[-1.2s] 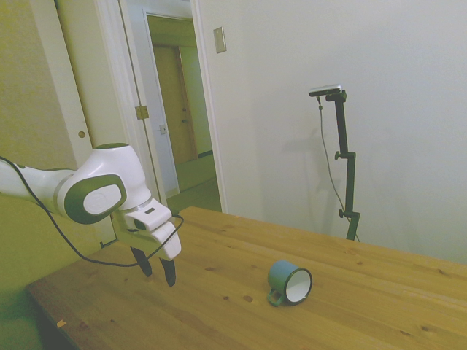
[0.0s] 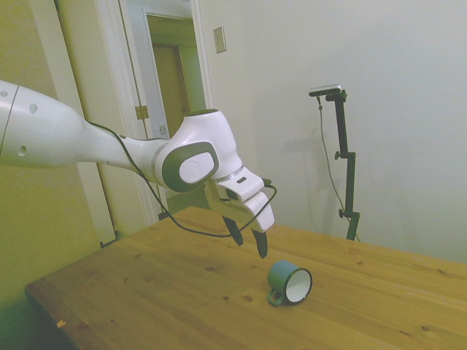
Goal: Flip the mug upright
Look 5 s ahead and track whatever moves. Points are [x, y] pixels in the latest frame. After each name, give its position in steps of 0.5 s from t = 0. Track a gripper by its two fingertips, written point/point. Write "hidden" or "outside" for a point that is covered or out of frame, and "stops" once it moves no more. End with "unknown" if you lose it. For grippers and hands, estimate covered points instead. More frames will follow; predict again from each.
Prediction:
teal enamel mug: [289, 283] [289, 283] [289, 283] [289, 283] [289, 283] [289, 283] [288, 282] [285, 280] [277, 276] [275, 272] [274, 263]
gripper: [267, 256]/[246, 244] [309, 269]/[287, 249] [309, 281]/[288, 258] [298, 284]/[279, 258] [299, 280]/[279, 254] [291, 280]/[275, 252] [282, 276]/[267, 249] [280, 273]/[265, 247] [277, 270]/[267, 250] [272, 261]/[269, 255] [278, 244]/[277, 244]

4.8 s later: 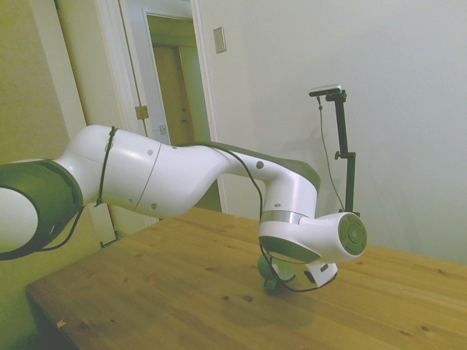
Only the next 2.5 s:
teal enamel mug: [276, 269] [272, 254] [268, 262] [266, 263] [277, 281] [279, 284]
gripper: [273, 254]/[272, 253] [269, 235]/[269, 235] [258, 255]/[258, 255] [255, 260]/[255, 260] [266, 277]/[266, 277] [268, 278]/[268, 278]

